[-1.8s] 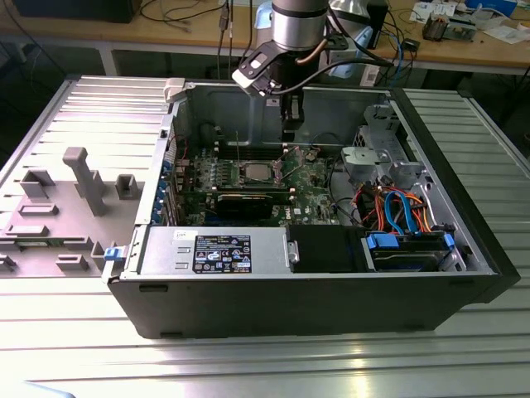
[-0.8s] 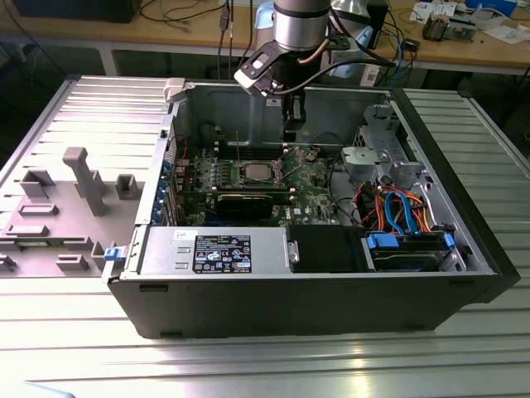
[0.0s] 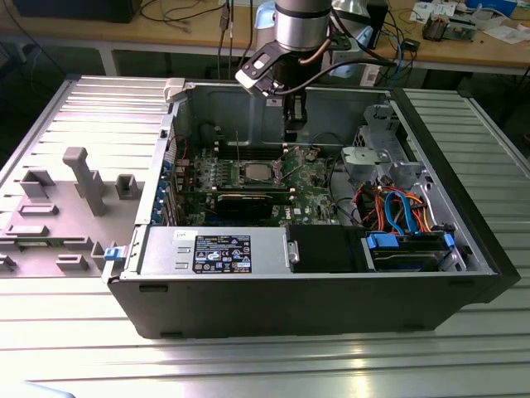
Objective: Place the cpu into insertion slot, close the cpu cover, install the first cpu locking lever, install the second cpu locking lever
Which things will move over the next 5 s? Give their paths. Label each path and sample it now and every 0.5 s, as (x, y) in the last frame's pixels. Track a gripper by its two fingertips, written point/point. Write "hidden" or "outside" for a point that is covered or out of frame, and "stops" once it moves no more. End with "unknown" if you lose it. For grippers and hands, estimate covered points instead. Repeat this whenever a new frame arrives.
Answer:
gripper: (289, 145)/(289, 145) (291, 145)/(291, 145) (293, 145)/(293, 145) (295, 145)/(295, 145) (297, 145)/(297, 145) (299, 146)/(299, 145) (299, 146)/(299, 145) (300, 146)/(300, 145) (301, 146)/(301, 145) (302, 146)/(302, 145) (305, 146)/(305, 145)

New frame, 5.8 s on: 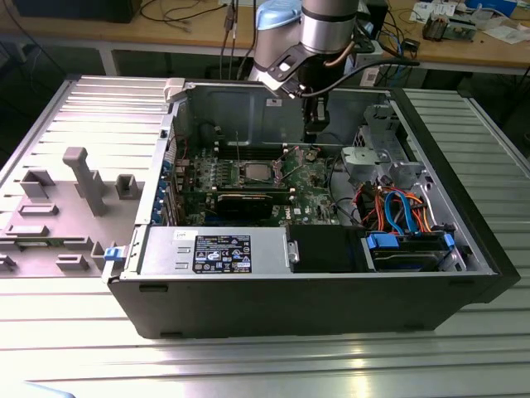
gripper: (308, 146)/(308, 145) (309, 148)/(309, 147) (309, 151)/(309, 151) (312, 152)/(311, 152) stops

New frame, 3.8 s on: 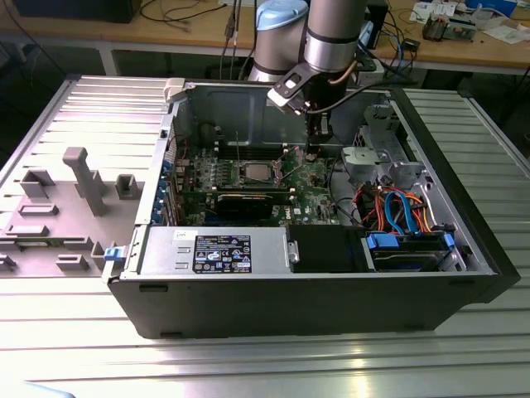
gripper: (311, 156)/(311, 156) (311, 156)/(311, 156) (311, 156)/(311, 156) (310, 157)/(310, 157) (308, 158)/(308, 157) (305, 158)/(305, 157) (304, 158)/(304, 157) (303, 158)/(303, 157) (303, 158)/(303, 157) (303, 158)/(303, 157) (298, 158)/(298, 157)

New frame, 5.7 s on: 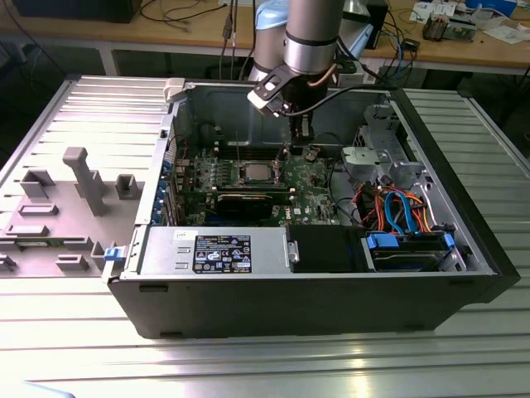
metal CPU socket cover: (282, 160) (281, 159) (280, 159) (280, 159) (279, 159) (278, 159) (274, 160) (267, 162) (263, 165) (260, 169) (258, 172)
gripper: (295, 158)/(295, 157) (293, 158)/(293, 157) (292, 158)/(292, 157) (290, 158)/(290, 157) (289, 158)/(289, 157) (288, 158)/(288, 157) (286, 158)/(286, 157) (285, 158)/(285, 157) stops

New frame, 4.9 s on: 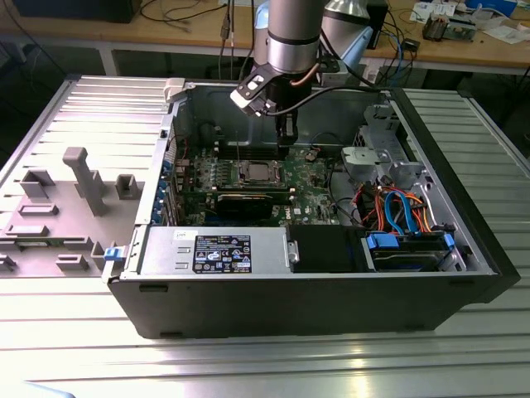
gripper: (282, 157)/(282, 157) (282, 157)/(282, 157) (282, 157)/(282, 157) (280, 158)/(280, 157) (275, 158)/(275, 157) (272, 158)/(271, 158) (268, 159)/(268, 159) (268, 159)/(268, 159) (267, 159)/(267, 159) (265, 159)/(265, 159) (263, 161)/(263, 161)

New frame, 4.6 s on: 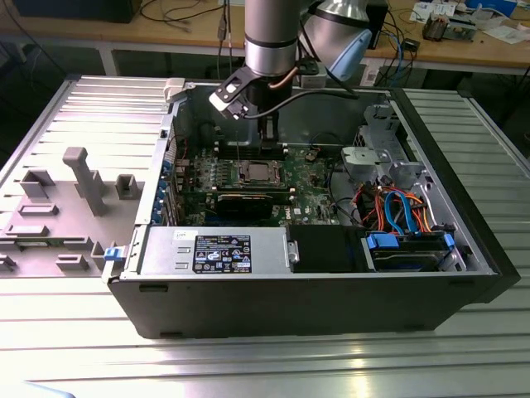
gripper: (265, 160)/(265, 159) (263, 161)/(263, 161) (263, 161)/(263, 161) (262, 161)/(262, 161) (260, 161)/(260, 161) (258, 161)/(258, 161) (252, 161)/(252, 161) (247, 164)/(247, 164) (246, 169)/(246, 168) stops

